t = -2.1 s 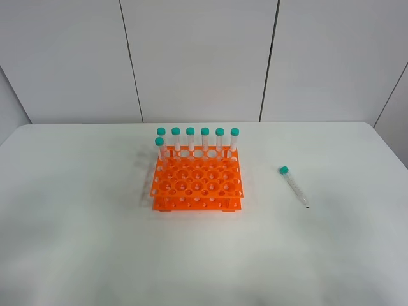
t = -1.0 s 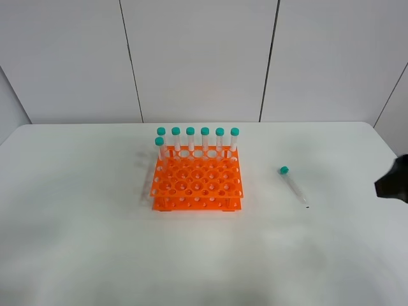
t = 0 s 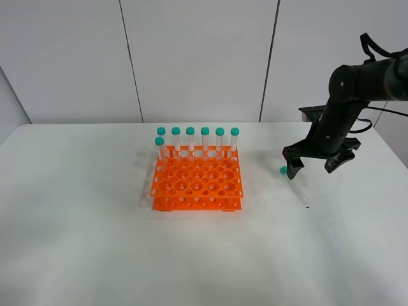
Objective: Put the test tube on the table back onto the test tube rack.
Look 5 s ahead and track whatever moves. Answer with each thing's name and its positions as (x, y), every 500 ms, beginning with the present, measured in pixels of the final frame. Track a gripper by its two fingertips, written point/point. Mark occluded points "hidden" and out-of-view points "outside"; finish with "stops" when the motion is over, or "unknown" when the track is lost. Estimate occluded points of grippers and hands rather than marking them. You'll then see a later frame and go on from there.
clear test tube with green cap: (295, 186) (295, 186) (295, 186) (295, 186) (295, 186) (296, 182) (301, 162) (333, 173) (290, 151) (235, 166) (214, 173)
right gripper: (291, 179)/(329, 173) (288, 184)/(325, 177) (285, 189)/(321, 182) (281, 192)/(316, 185) (280, 194)/(315, 188) (285, 194)/(312, 188) (300, 173)/(309, 170) (332, 186)/(341, 182) (288, 165)/(295, 160) (235, 179)/(242, 173) (214, 185)/(221, 179)

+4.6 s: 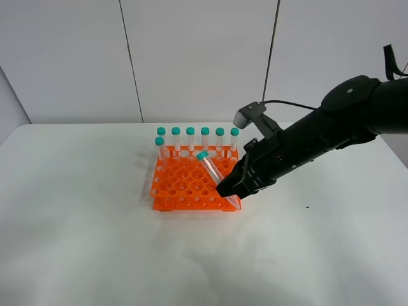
clear test tube with green cap: (219, 180) (213, 170) (208, 164) stops
left gripper: outside outside (118, 126)/(92, 141) (189, 116)/(168, 132) (211, 123)/(189, 138) (210, 132)/(191, 144) (207, 135)/(193, 142) stops
right gripper: (219, 193)/(226, 187) (213, 182)/(220, 176) (208, 176)/(215, 170) (208, 176)/(215, 170) (208, 176)/(215, 170) (207, 176)/(215, 170) (207, 176)/(215, 170) (206, 176)/(217, 169) (215, 175)/(234, 166) (242, 169)/(271, 160) (268, 164)/(307, 155)

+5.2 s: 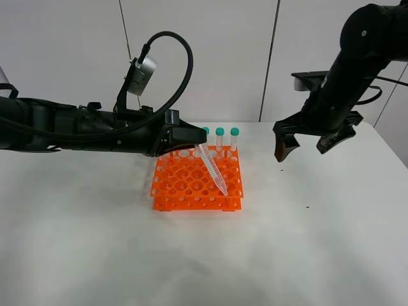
clear test tube with green cap: (210, 164) (210, 164) (210, 164) (210, 164) (210, 165) (212, 165) (200, 156) (168, 132) (137, 118) (170, 144) (179, 135)
left gripper: (207, 136)/(196, 141) (207, 136)/(196, 141) (207, 136)/(196, 141) (207, 136)/(196, 141) (207, 136)/(196, 141) (208, 136)/(197, 141) (197, 127)/(186, 132) (167, 104)/(157, 108) (137, 102)/(142, 91) (181, 152)/(178, 128) (196, 127)/(188, 115)
right gripper: (279, 161)/(321, 153) (307, 162)/(353, 158) (340, 181)/(382, 171) outside outside outside outside outside outside outside outside

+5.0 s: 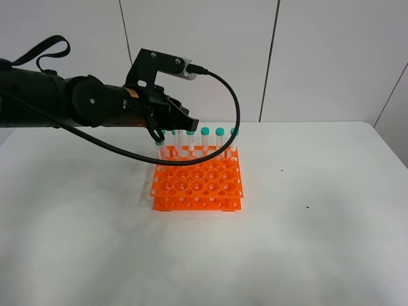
clear test tube with green cap: (179, 135) (177, 137) (177, 145) (177, 150) (177, 152) (176, 156) (176, 158) (176, 158) stops
left gripper: (197, 125)/(189, 114) (196, 127)/(186, 114) (196, 136)/(186, 124) (196, 141)/(186, 129) (196, 142)/(185, 132) (194, 146)/(183, 136) (194, 147)/(182, 138) stops

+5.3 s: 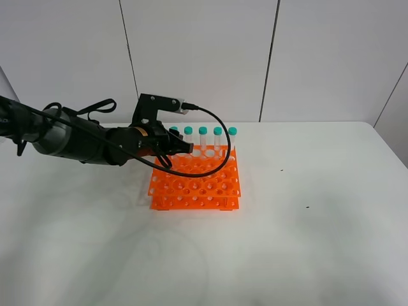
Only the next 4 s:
left gripper: (193, 148)/(182, 137) (184, 140)/(175, 127) (161, 141)/(149, 130) (119, 156)/(97, 150) (76, 171)/(45, 170) (48, 201)/(13, 199) outside outside outside

